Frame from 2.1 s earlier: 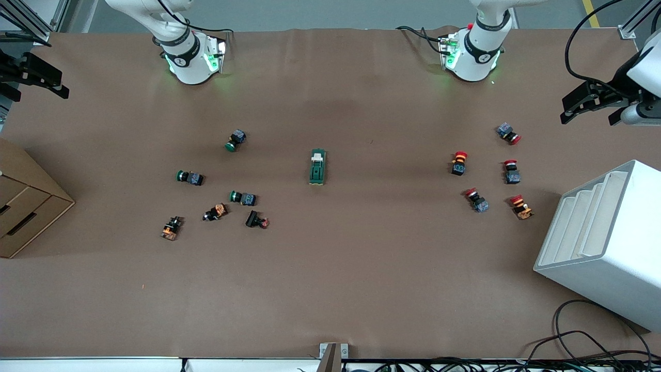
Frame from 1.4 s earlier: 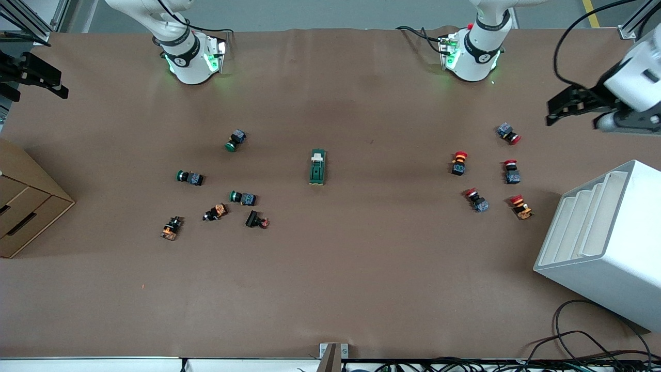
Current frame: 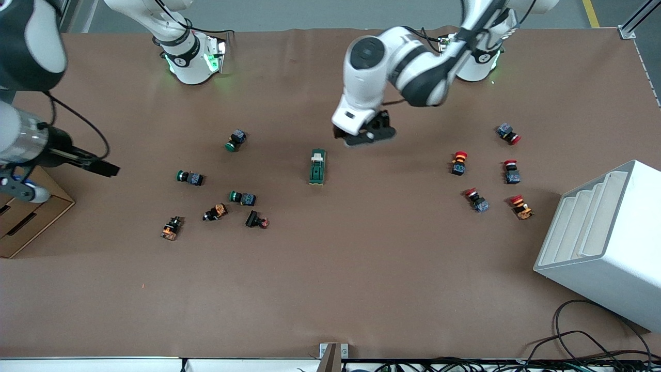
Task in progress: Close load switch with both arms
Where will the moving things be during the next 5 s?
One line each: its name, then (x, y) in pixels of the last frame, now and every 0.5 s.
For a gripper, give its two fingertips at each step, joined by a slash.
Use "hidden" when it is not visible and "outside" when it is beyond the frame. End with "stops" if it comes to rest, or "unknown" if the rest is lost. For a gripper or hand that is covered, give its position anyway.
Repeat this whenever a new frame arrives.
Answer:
robot's left gripper: (344, 139)/(374, 133) (322, 134)/(348, 127) (311, 136)/(335, 133) (312, 149)/(336, 149) stops
robot's right gripper: (85, 156)/(117, 171) (152, 143)/(174, 170) (201, 141)/(214, 173) (271, 146)/(272, 176) (300, 150)/(299, 176) (310, 156)/(309, 181) (317, 152)/(316, 177) (320, 149)/(319, 173) (317, 151)/(317, 175) stops

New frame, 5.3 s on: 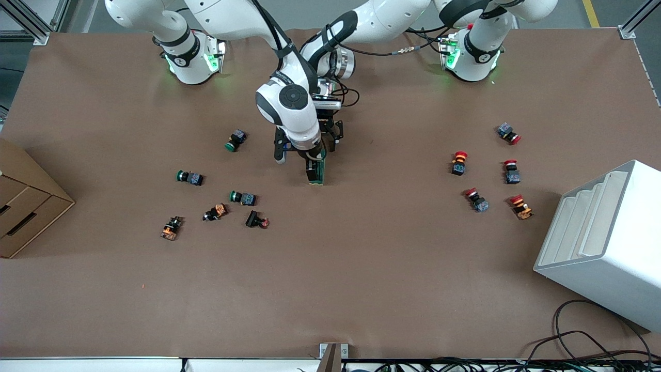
robot's left gripper: (309, 150)/(333, 151) (309, 150)/(333, 151) (309, 150)/(333, 151) (309, 150)/(333, 151) (309, 151)/(333, 152) (309, 151)/(333, 152) (309, 152)/(334, 153) (310, 163)/(335, 163) (308, 163)/(333, 161) (312, 173)/(338, 162) (383, 185)/(413, 166)
robot's right gripper: (314, 156)/(315, 179) (315, 156)/(315, 179) (315, 156)/(315, 179) (315, 168)/(313, 191) (310, 177)/(308, 201) (311, 183)/(309, 206) (303, 190)/(302, 215) (250, 175)/(262, 202) (155, 168)/(185, 183) (58, 171)/(96, 171) (12, 153)/(57, 153)

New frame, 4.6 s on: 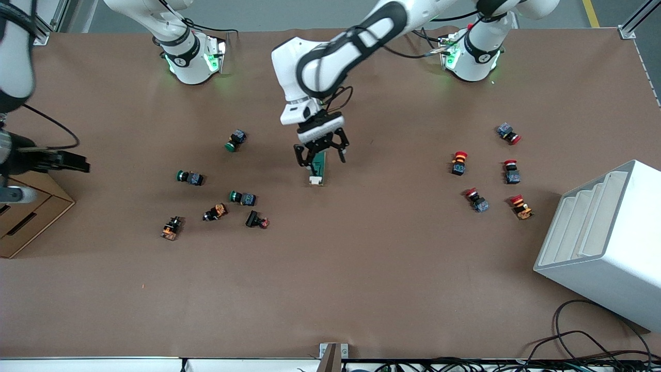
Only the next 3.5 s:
robot's left gripper: (317, 176)/(344, 163) (401, 187)/(433, 167) (500, 185)/(540, 170) (576, 149)/(622, 146) (583, 132)/(628, 132) (575, 125)/(620, 127) (569, 125)/(614, 126) (567, 123)/(612, 123)
robot's right gripper: (46, 169)/(85, 168) (14, 153)/(58, 152) (19, 138)/(62, 137) (25, 118)/(68, 117) (18, 106)/(62, 105) (24, 98)/(68, 97) stops

